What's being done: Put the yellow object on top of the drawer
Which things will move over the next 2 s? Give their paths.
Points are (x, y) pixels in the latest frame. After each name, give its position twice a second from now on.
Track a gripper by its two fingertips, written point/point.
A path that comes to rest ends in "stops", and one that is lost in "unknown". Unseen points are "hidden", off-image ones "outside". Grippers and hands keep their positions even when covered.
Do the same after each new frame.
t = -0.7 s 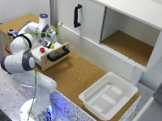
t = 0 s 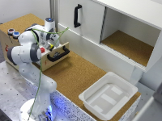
gripper: (54, 47)/(47, 42) (55, 47)/(49, 43) (55, 45)/(49, 41) (55, 45)/(49, 42) (56, 45)/(52, 42)

